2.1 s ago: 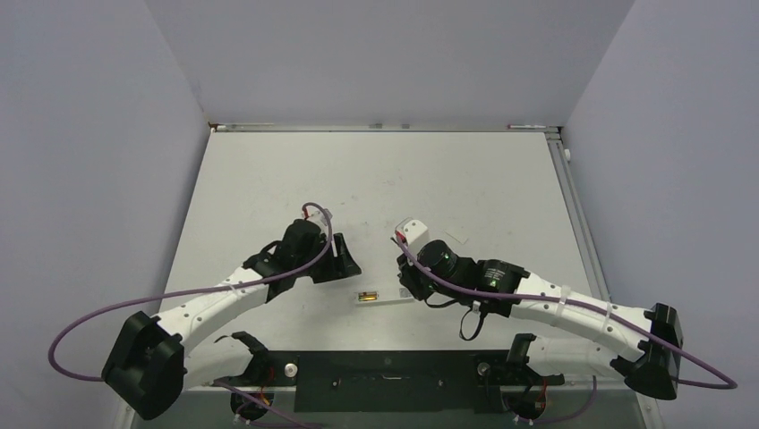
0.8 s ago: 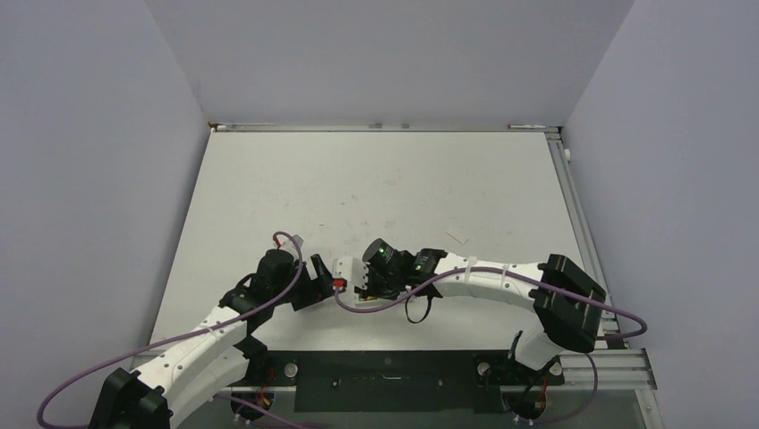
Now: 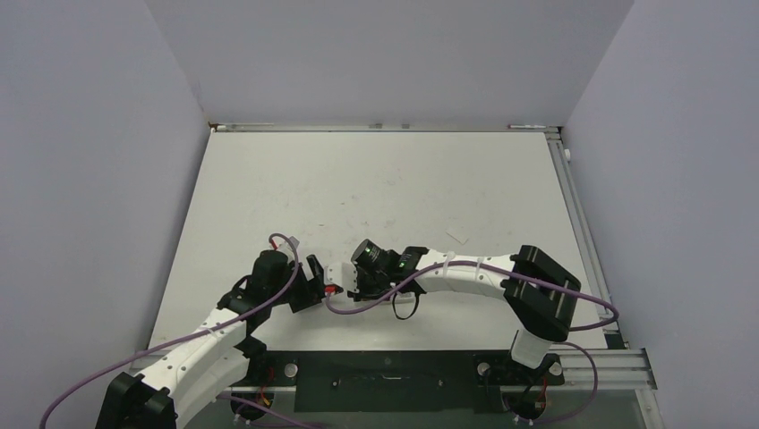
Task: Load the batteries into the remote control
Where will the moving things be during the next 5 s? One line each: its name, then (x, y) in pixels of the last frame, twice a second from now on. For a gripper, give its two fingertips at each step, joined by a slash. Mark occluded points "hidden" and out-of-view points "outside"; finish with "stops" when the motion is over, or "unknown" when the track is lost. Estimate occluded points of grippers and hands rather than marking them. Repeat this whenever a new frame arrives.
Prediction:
robot's left gripper: (323, 298)/(341, 289) (323, 298)/(341, 289) (323, 299)/(341, 289) (325, 298)/(343, 289) (330, 299)/(346, 289) (337, 296)/(352, 287) (347, 295)/(356, 290) (352, 296)/(356, 293) stops
robot's right gripper: (368, 294)/(368, 293) (367, 295)/(367, 293) (366, 297)/(366, 293) (369, 283)/(370, 279) (378, 272)/(381, 268) (384, 273)/(391, 270) (377, 282)/(381, 281) (375, 286)/(378, 286) (374, 292)/(376, 291) stops

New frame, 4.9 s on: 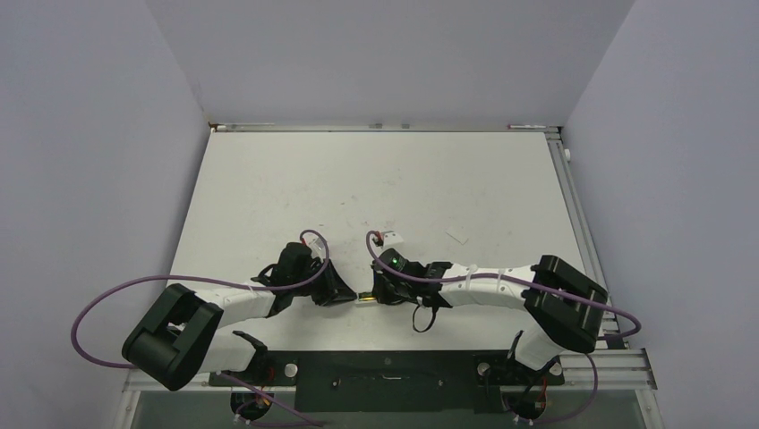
robot's left gripper: (355, 297)/(356, 296) (355, 297)/(356, 296) (355, 297)/(356, 296) (355, 297)/(356, 296) (354, 298)/(356, 297) (349, 287)/(356, 284) (348, 275)/(358, 271) (355, 273)/(366, 270) (359, 278)/(364, 277) (364, 280)/(364, 280) (367, 286)/(367, 286)
robot's right gripper: (373, 294)/(374, 294) (371, 292)/(372, 292) (371, 295)/(372, 294) (368, 295)/(369, 294) (376, 286)/(377, 285) (392, 291)/(394, 290) (403, 304)/(404, 303) (403, 309)/(404, 309) (404, 308)/(405, 307) (406, 304)/(407, 304) (402, 297)/(403, 297)

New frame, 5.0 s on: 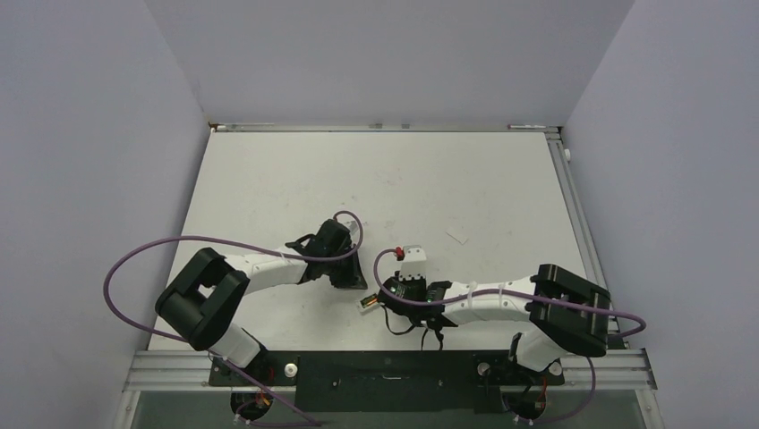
dark battery: (368, 300) (374, 305) (382, 308) stops
robot's left gripper: (367, 286)/(367, 286) (370, 300)/(370, 300) (378, 311)/(378, 311) (374, 312)/(374, 312) (364, 306)/(367, 306) (354, 280)/(362, 281) (333, 272)/(346, 277) (324, 269)/(340, 278) (321, 274)/(338, 284) stops
robot's right gripper: (401, 296)/(402, 296) (402, 286)/(403, 286) (402, 277)/(403, 277) (418, 258)/(421, 258) (426, 244)/(436, 242) (431, 227)/(454, 224) (442, 225)/(464, 221) (443, 234)/(463, 230) (442, 233)/(461, 230) stops

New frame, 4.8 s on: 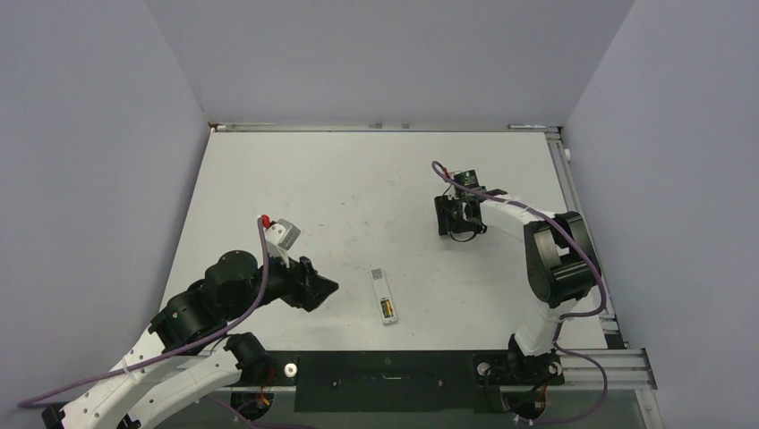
robot's right gripper: (441, 233)/(456, 231) (443, 239)/(455, 238) (446, 240)/(453, 239) (445, 241)/(450, 241) (444, 248)/(449, 247) (439, 258)/(443, 258) (423, 265)/(428, 264) (404, 284)/(409, 283) (390, 299)/(394, 298) (387, 303)/(392, 302) (387, 305)/(392, 304)

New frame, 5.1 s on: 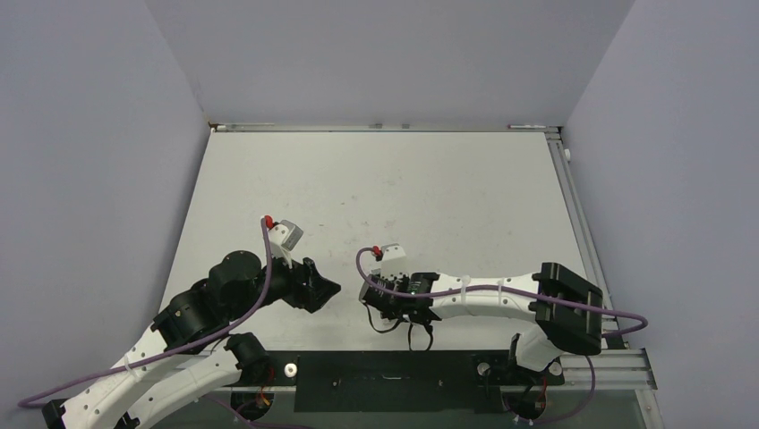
robot's left gripper: (320, 274)/(339, 285) (320, 274)/(339, 286) (319, 275)/(339, 286) (319, 275)/(339, 287) (319, 275)/(339, 287) (319, 275)/(339, 286) (320, 275)/(340, 287) (327, 276)/(348, 285) (355, 272)/(356, 272) (376, 258)/(376, 258) (389, 256)/(389, 256)
robot's right gripper: (387, 306)/(391, 305) (386, 308)/(390, 307) (384, 310)/(389, 309) (384, 310)/(389, 309) (382, 310)/(390, 308) (380, 308)/(389, 306) (384, 306)/(393, 304) (394, 306)/(403, 304) (401, 306)/(408, 304) (406, 305)/(411, 303) (408, 308)/(412, 307)

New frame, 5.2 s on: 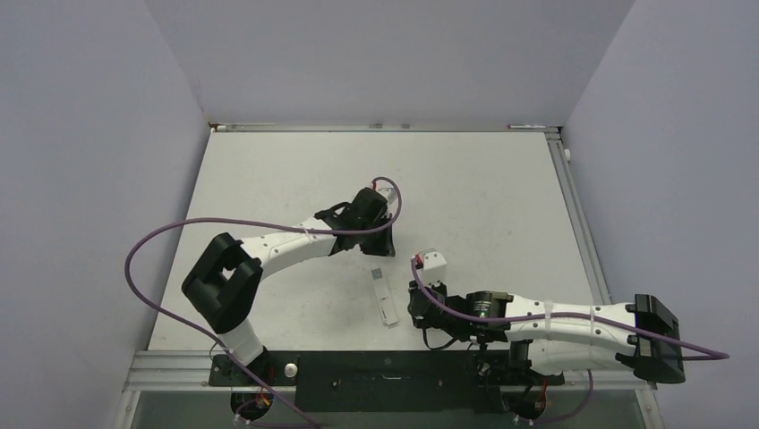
white battery cover: (388, 309) (388, 309) (388, 309) (389, 309) (392, 307) (394, 303) (396, 299) stops
robot's left gripper: (395, 253)/(395, 253) (396, 259)/(396, 259) (391, 264)/(391, 264) (388, 265)/(388, 265) (379, 267)/(379, 267) (370, 273)/(370, 273) (361, 282)/(361, 282) (356, 289)/(356, 289) (351, 291)/(355, 291) (333, 294)/(344, 293) (328, 296)/(341, 296)
robot's right gripper: (409, 309)/(411, 309) (412, 310)/(413, 310) (412, 311)/(413, 311) (412, 312)/(413, 312) (411, 313)/(413, 313) (410, 311)/(412, 311) (411, 308)/(414, 307) (408, 304)/(414, 303) (408, 297)/(418, 295) (402, 290)/(419, 287) (397, 289)/(416, 285)

